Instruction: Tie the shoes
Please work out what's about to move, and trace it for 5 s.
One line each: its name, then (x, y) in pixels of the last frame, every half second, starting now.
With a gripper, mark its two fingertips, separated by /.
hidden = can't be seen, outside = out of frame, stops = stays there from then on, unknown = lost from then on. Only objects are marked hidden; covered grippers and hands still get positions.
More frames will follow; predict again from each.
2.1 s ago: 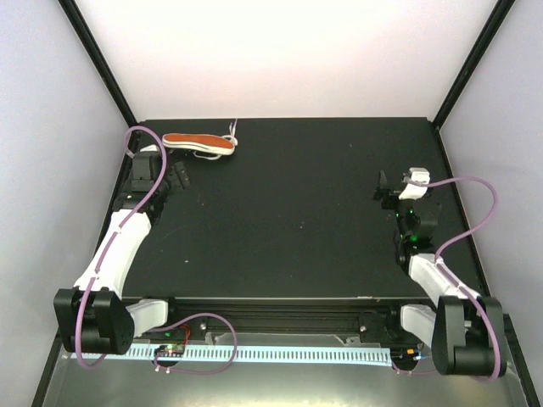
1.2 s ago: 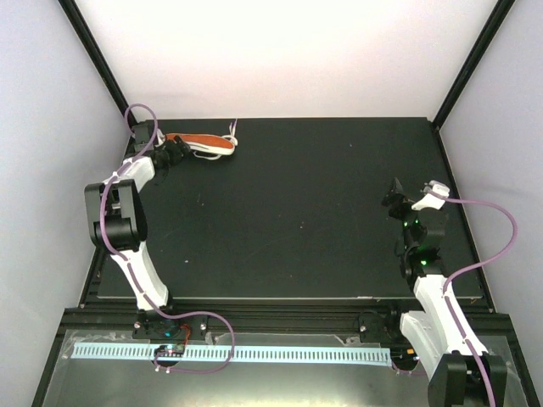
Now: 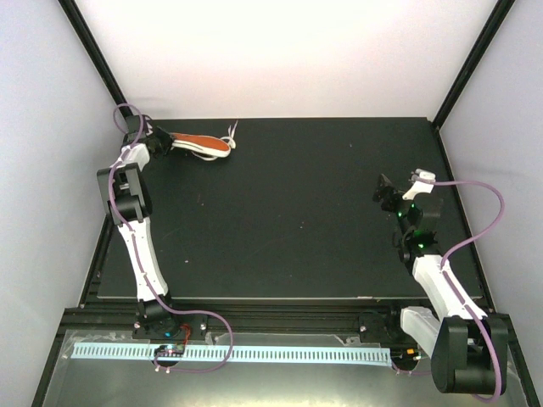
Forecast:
black canvas sneaker: (195, 146) (163, 127) (143, 125) (136, 136) (180, 160) (236, 200) (253, 228) (254, 237) (255, 243) stops
white shoelace: (221, 146) (189, 146) hidden hidden hidden hidden (222, 214) (223, 217) (229, 218) (233, 219) (239, 218)
left gripper: (169, 132)/(173, 142) (141, 111)/(151, 128) (127, 114)/(138, 131) (126, 132)/(134, 147) (179, 158)/(184, 171) (248, 191)/(250, 201) (273, 239)/(269, 249) (273, 265)/(264, 282) (268, 259)/(257, 279) (251, 237)/(251, 249) (253, 233)/(254, 243)
right gripper: (382, 174)/(373, 200) (382, 172)/(374, 200) (379, 173)/(372, 201) (374, 176)/(369, 203) (370, 178)/(367, 206) (369, 179)/(367, 208) (365, 181)/(363, 210) (344, 183)/(349, 211) (319, 192)/(327, 216) (283, 240)/(293, 256) (265, 259)/(273, 277)

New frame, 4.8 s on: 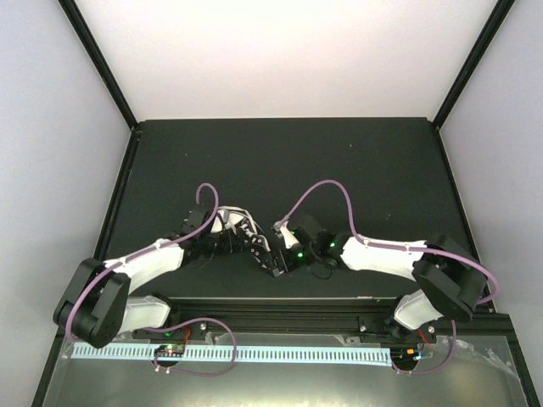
white shoelace: (235, 220) (248, 216) (252, 218) (252, 218) (252, 218) (253, 218) (253, 219) (250, 236) stops
left gripper: (251, 235)/(252, 245) (257, 229)/(257, 240) (230, 171)/(223, 191) (202, 173)/(200, 192) (200, 181)/(200, 202) (201, 181)/(202, 204) stops
right gripper: (265, 257)/(273, 275) (265, 263)/(273, 280) (273, 231)/(281, 251) (233, 212)/(241, 228) (240, 203)/(247, 210) (242, 203)/(248, 210) (247, 209)/(252, 215) (232, 266)/(238, 274) (270, 212)/(272, 226) (273, 217)/(275, 231) (273, 211)/(274, 225)

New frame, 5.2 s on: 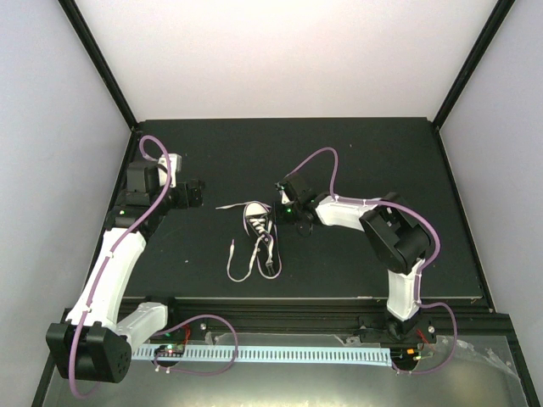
white shoelace: (251, 237) (253, 238) (257, 239) (259, 241) (261, 243) (263, 244) (266, 244) stops
left gripper: (205, 181)/(203, 204) (206, 182)/(203, 204) (214, 175)/(210, 196) (221, 163)/(216, 184) (228, 151)/(222, 172) (230, 172)/(225, 193) (230, 202)/(229, 222) (231, 231)/(232, 250) (230, 263)/(230, 278) (235, 263)/(234, 276) (241, 257)/(239, 268)
right gripper: (272, 209)/(273, 223) (278, 217)/(279, 223) (283, 223)/(284, 228) (282, 228)/(284, 232) (281, 233)/(284, 237) (292, 233)/(295, 241) (306, 234)/(309, 246) (320, 234)/(323, 250) (315, 234)/(320, 251) (312, 235)/(317, 253) (302, 231)/(306, 250)

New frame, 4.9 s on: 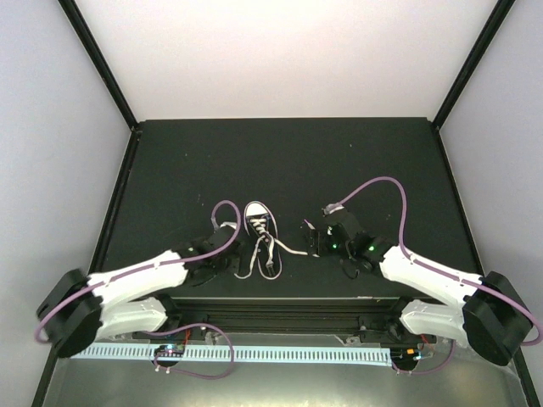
white shoelace: (270, 243) (274, 241) (276, 240) (276, 240) (276, 240) (276, 239) (277, 237) stops
left gripper: (239, 259)/(238, 271) (254, 239)/(252, 244) (262, 242)/(261, 247) (264, 242)/(262, 247) (265, 243)/(263, 247) (263, 245)/(261, 251) (257, 243)/(256, 251) (254, 239)/(252, 250) (255, 221)/(252, 234) (260, 207)/(258, 215) (261, 208)/(259, 215)
right gripper: (306, 232)/(311, 253) (272, 224)/(274, 232) (260, 226)/(262, 235) (256, 228)/(260, 236) (257, 229)/(260, 235) (258, 224)/(260, 228) (261, 219)/(263, 222) (264, 213)/(266, 218) (279, 204)/(281, 218) (322, 223)/(323, 241) (318, 230)/(322, 246)

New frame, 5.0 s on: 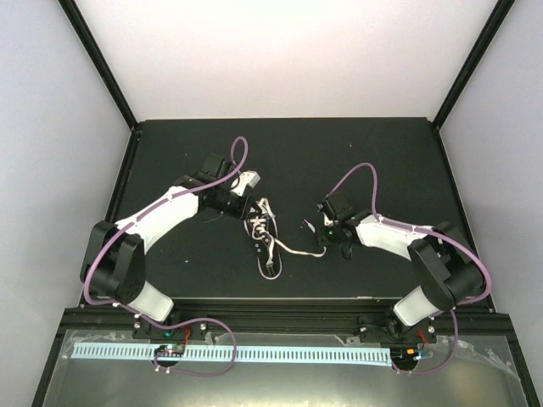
white shoelace: (277, 233) (276, 229) (274, 216) (273, 214) (272, 214) (272, 214) (271, 214) (268, 216) (266, 222) (263, 228) (263, 229)
left gripper: (261, 209)/(259, 215) (264, 215)/(262, 220) (273, 223)/(270, 229) (277, 219)/(273, 225) (279, 217)/(275, 223) (280, 217)/(276, 222) (277, 216)/(274, 222) (270, 224)/(267, 229) (264, 226)/(262, 231) (258, 228)/(257, 234) (257, 229)/(256, 234)
right gripper: (317, 231)/(322, 246) (307, 219)/(311, 231) (292, 181)/(294, 185) (287, 172)/(288, 176) (285, 171)/(286, 175) (283, 171)/(285, 177) (281, 171)/(284, 180) (284, 179)/(285, 196) (283, 202)/(286, 217) (281, 226)/(287, 238) (273, 227)/(278, 235)

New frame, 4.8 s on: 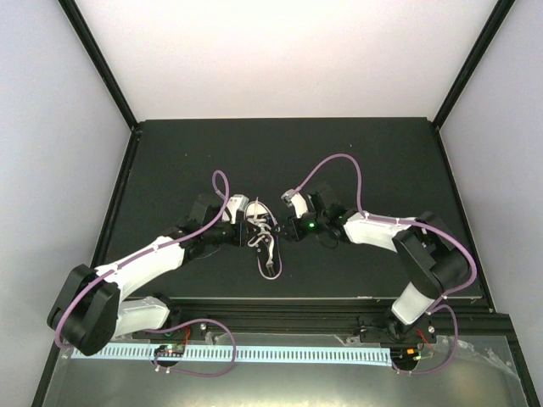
left gripper: (257, 229)/(256, 234) (257, 229)/(256, 234) (254, 227)/(253, 232) (254, 227)/(254, 232) (255, 227)/(254, 232) (255, 227)/(255, 232) (256, 228)/(255, 234) (256, 229)/(255, 241) (253, 230)/(251, 244) (249, 232)/(247, 245) (249, 234)/(246, 246)
right gripper: (275, 227)/(281, 237) (270, 226)/(273, 231) (279, 222)/(283, 229) (278, 230)/(282, 237) (276, 238)/(281, 246) (271, 242)/(275, 247) (262, 233)/(264, 239) (257, 228)/(260, 233) stops

